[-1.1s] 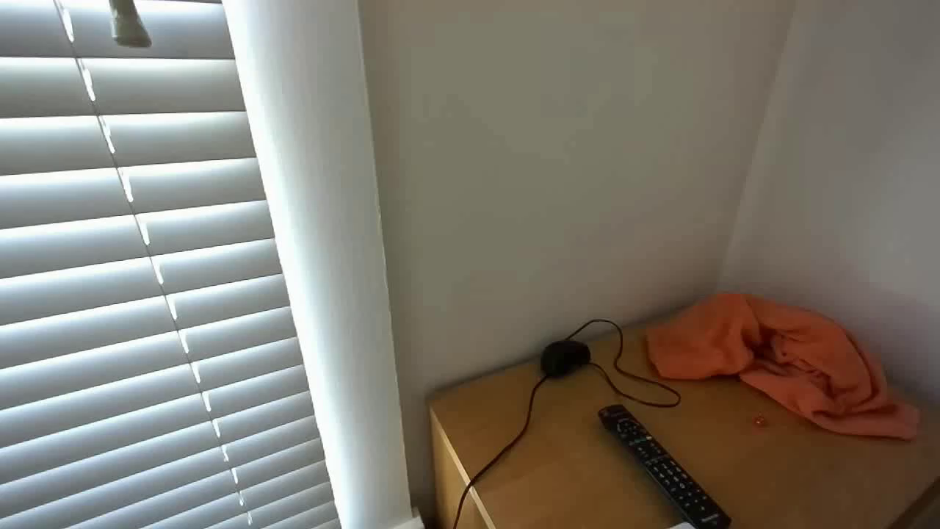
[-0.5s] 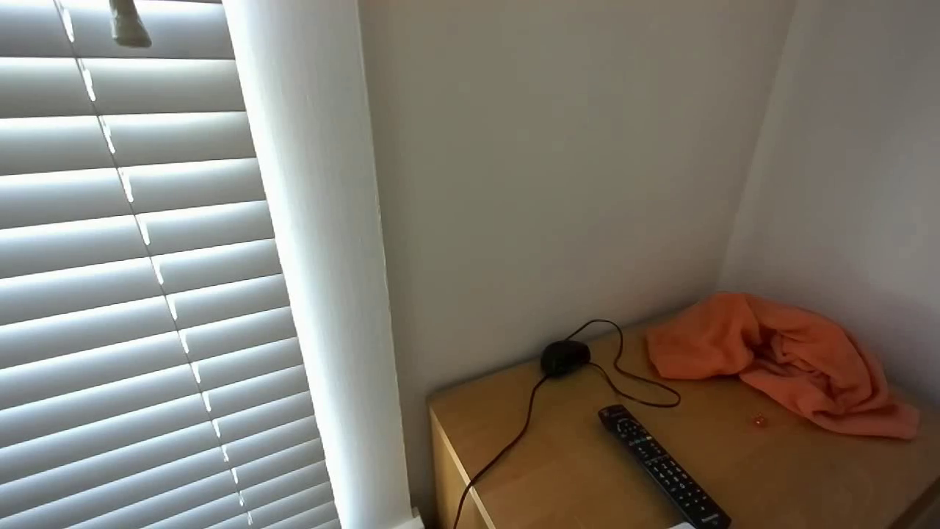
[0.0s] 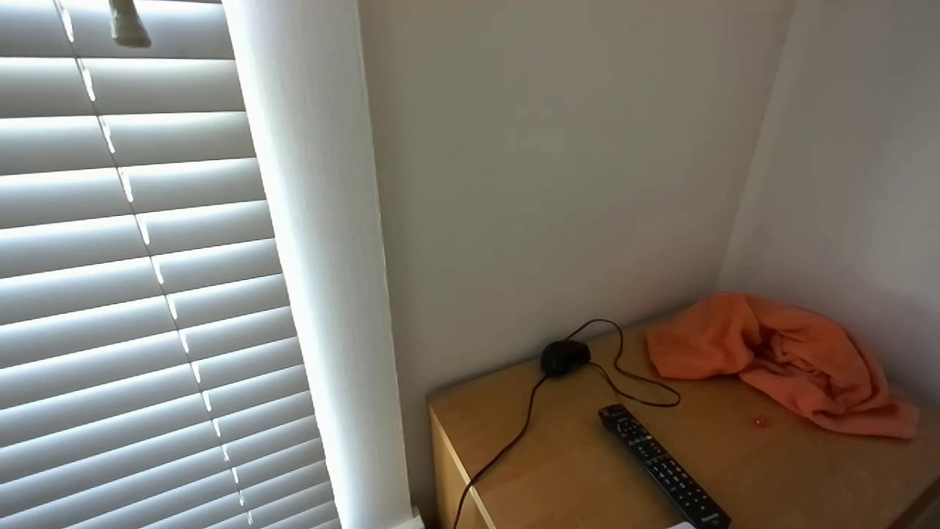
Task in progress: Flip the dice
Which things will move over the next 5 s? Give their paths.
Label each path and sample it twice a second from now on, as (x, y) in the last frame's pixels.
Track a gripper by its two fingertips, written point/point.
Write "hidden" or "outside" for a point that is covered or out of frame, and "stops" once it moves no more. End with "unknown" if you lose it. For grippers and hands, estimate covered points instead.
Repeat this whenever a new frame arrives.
small red die: (759, 422) (759, 422) (759, 422) (759, 422) (759, 422) (759, 422) (759, 422) (759, 422) (754, 419) (748, 415) (736, 404)
gripper: outside outside/(894, 332) outside/(861, 343) (909, 392)/(824, 366) (857, 418)/(785, 382) (835, 425)/(770, 389) (814, 435)/(754, 399) (793, 434)/(744, 402) (766, 424)/(750, 413) (758, 421)/(747, 414) (745, 408)/(734, 403)

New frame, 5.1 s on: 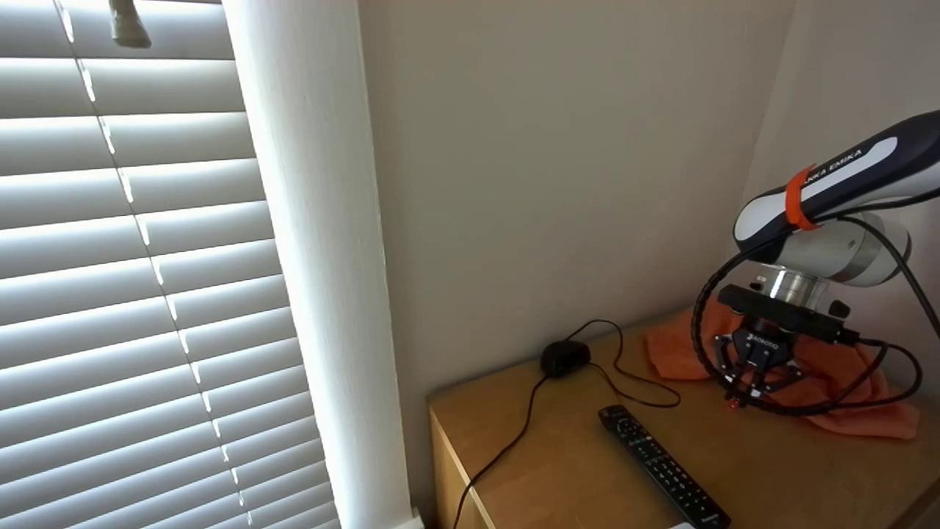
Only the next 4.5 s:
small red die: (734, 403) (730, 403) (737, 408) (746, 414) (749, 413) (750, 413) hidden (750, 417) stops
gripper: (743, 407)/(733, 401) (736, 405)/(726, 400) (754, 409)/(742, 405) (755, 412)/(743, 408) (757, 411)/(745, 407) (758, 410)/(746, 406) (775, 418)/(732, 404) (783, 410)/(723, 389) (806, 393)/(742, 369) (823, 385)/(758, 357)

